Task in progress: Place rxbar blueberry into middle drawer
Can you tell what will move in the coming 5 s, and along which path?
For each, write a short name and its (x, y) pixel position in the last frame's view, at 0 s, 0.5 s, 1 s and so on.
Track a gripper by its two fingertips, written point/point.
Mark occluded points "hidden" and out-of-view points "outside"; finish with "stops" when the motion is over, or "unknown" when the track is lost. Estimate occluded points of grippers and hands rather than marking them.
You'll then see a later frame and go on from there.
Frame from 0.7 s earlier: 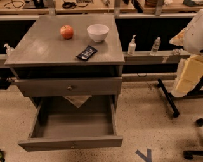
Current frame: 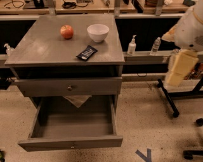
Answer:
dark blue rxbar blueberry packet: (87, 53) (87, 53) (87, 53) (87, 53) (87, 53) (87, 53) (87, 53) (87, 53) (85, 53) (84, 53) (86, 46)
robot gripper with yellow fingers: (168, 87)/(162, 38) (141, 71)/(135, 30) (117, 61)/(112, 25) (99, 58)/(98, 27) (89, 61)/(94, 35) (83, 62)/(91, 38) (79, 62)/(88, 39) (78, 61)/(87, 41) (78, 60)/(84, 46) (79, 59)/(82, 50) (82, 52)/(84, 40)

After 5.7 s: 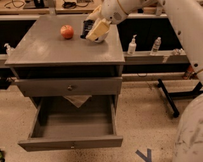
dark blue rxbar blueberry packet: (90, 30) (89, 36) (88, 43) (87, 47) (87, 55) (85, 78) (85, 91) (86, 98) (89, 107) (93, 116) (95, 118)
robot gripper with yellow fingers: (88, 38)/(86, 20) (86, 44)/(85, 26) (85, 51)/(85, 31) (84, 56)/(85, 36) (82, 63)/(84, 43) (80, 86)/(83, 68) (79, 99)/(83, 82) (81, 106)/(85, 90) (84, 114)/(87, 99) (88, 122)/(91, 108) (90, 125)/(93, 111)

